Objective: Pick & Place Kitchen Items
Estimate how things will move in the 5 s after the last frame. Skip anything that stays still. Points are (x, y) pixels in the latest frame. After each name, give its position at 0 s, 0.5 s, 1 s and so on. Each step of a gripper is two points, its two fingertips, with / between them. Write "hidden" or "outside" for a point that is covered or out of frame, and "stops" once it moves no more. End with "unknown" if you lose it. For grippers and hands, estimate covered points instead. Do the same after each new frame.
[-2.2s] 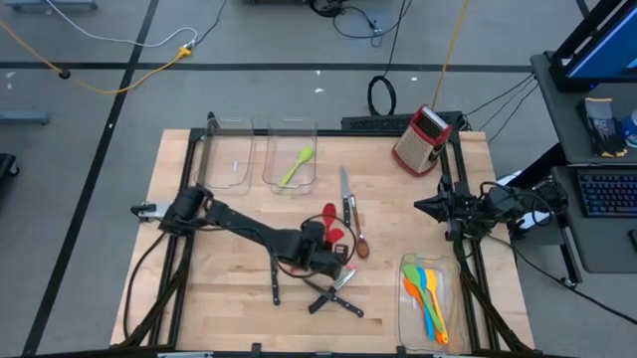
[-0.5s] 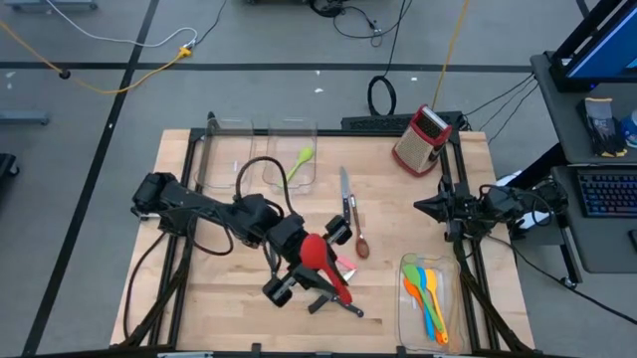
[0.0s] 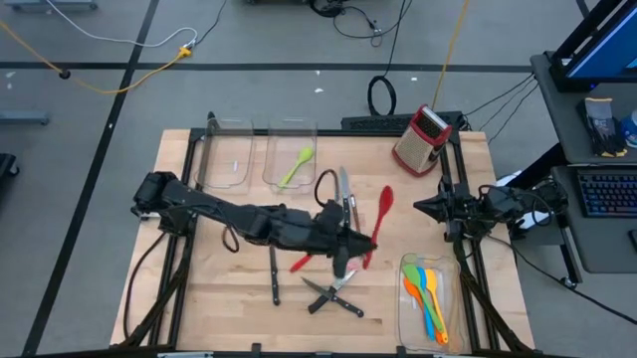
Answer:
red silicone spoon: (379, 224) (332, 191) (314, 165) (295, 139) (292, 148) (294, 157) stops
robot's left gripper: (377, 243)/(377, 245) (330, 208)/(332, 209) (294, 153)/(296, 154) (286, 143)/(289, 142) (290, 162)/(292, 162) (292, 170)/(294, 170) (292, 168)/(300, 170) (294, 161)/(304, 162) (310, 162)/(320, 165) (330, 197)/(339, 205) (328, 212)/(335, 223)

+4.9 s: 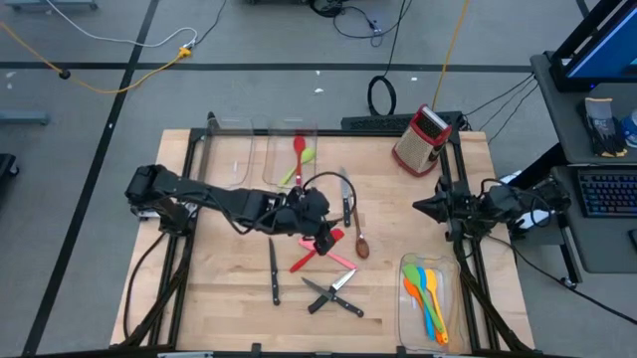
robot's left gripper: (330, 211)/(337, 222) (313, 211)/(319, 224) (313, 215)/(317, 227) (296, 218)/(301, 230) (272, 214)/(277, 224) stops
robot's right gripper: (413, 205)/(413, 205) (386, 220)/(386, 220) (378, 228)/(378, 228) (374, 226)/(372, 223) (369, 230)/(363, 223) (366, 224)/(359, 221) (363, 222)/(355, 220) (364, 224)/(356, 223) (366, 227)/(358, 225) (370, 228)/(368, 228) (373, 227)/(372, 226)

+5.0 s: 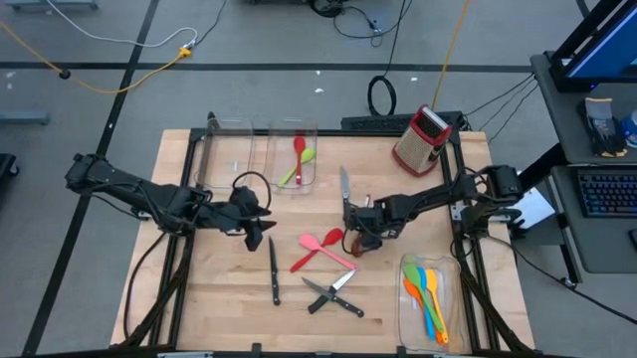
brown wooden spoon: (361, 229) (373, 235) (357, 227) (343, 222) (336, 222) (331, 216) (326, 212) (323, 210) (322, 204) (305, 176) (283, 145)
robot's left gripper: (272, 213)/(277, 224) (280, 216)/(284, 226) (286, 204)/(290, 214) (308, 207)/(311, 217) (330, 226)/(329, 236) (331, 226)/(329, 236) (333, 231)/(332, 241) (332, 236)/(332, 238) (331, 232)/(331, 232) (311, 201)/(312, 201) (288, 166)/(289, 167)
robot's right gripper: (373, 227)/(372, 226) (377, 229)/(376, 228) (357, 236)/(356, 234) (344, 232)/(343, 231) (335, 234)/(334, 233) (331, 227)/(330, 226) (321, 224)/(321, 223) (321, 219)/(320, 218) (322, 228)/(320, 223) (334, 229)/(333, 223) (342, 222)/(339, 214)

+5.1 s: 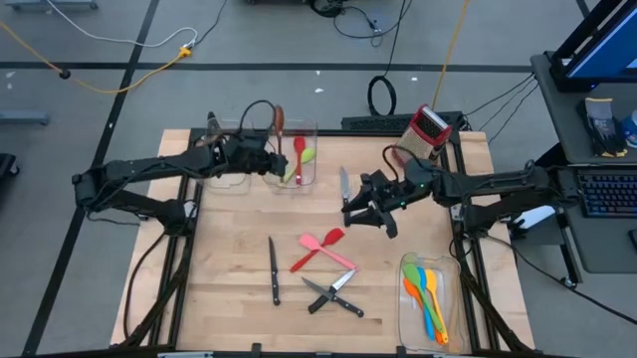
brown wooden spoon: (280, 140) (289, 142) (294, 145) (296, 147) (296, 150) (298, 158) stops
robot's left gripper: (287, 162)/(287, 162) (290, 162)/(291, 162) (293, 165)/(294, 165) (286, 165)/(287, 165) (287, 166)/(287, 167) (288, 170)/(289, 171) (283, 167)/(290, 171) (282, 156)/(289, 160) (284, 195)/(289, 200) (279, 220)/(287, 224) (274, 245)/(283, 245)
robot's right gripper: (345, 220)/(341, 212) (360, 218)/(356, 207) (376, 211)/(372, 199) (379, 213)/(374, 201) (379, 213)/(374, 201) (379, 213)/(374, 201) (379, 213)/(374, 201) (379, 213)/(374, 201) (380, 215)/(376, 203) (397, 204)/(394, 192) (410, 209)/(407, 198)

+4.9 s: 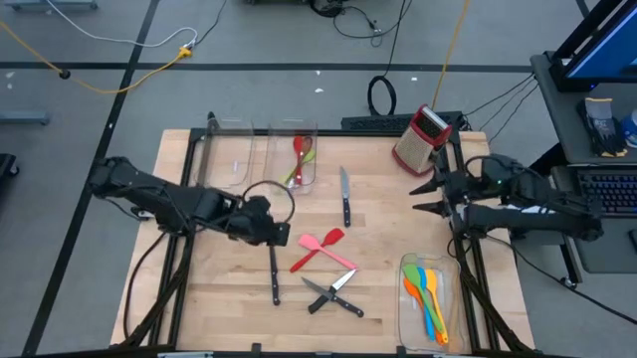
slim black-handled knife: (274, 271) (274, 271) (274, 271) (274, 271) (274, 271) (274, 271) (270, 269) (266, 265) (262, 262) (279, 247) (306, 256)
robot's left gripper: (274, 239)/(283, 240) (272, 263)/(282, 263) (273, 268)/(283, 267) (269, 274)/(279, 273) (263, 277)/(278, 277) (265, 280)/(280, 278) (263, 278)/(270, 277) (264, 276)/(266, 276) (258, 267)/(261, 267) (280, 255)/(281, 255) (307, 265)/(307, 266)
robot's right gripper: (412, 206)/(409, 195) (408, 216)/(405, 206) (401, 214)/(398, 205) stops

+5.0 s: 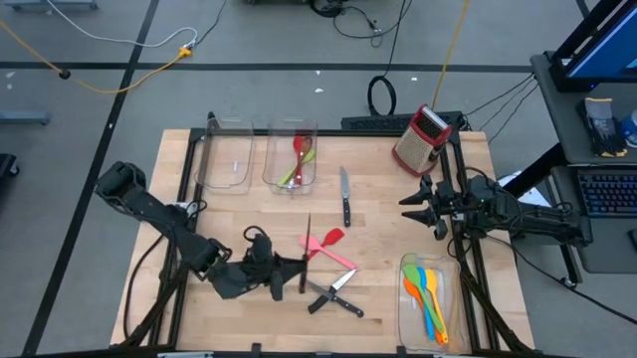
slim black-handled knife: (306, 256) (307, 265) (302, 273) (307, 274) (295, 269) (278, 244) (261, 205) (242, 165) (226, 133) (223, 134) (224, 142)
robot's left gripper: (307, 265)/(307, 266) (310, 276)/(310, 278) (305, 286)/(304, 289) (313, 283)/(313, 284) (296, 281)/(297, 282) (277, 257)/(279, 257) (259, 218)/(261, 217) (240, 172)/(243, 172) (224, 139)/(226, 140) (222, 147)/(224, 147) (226, 160)/(228, 160)

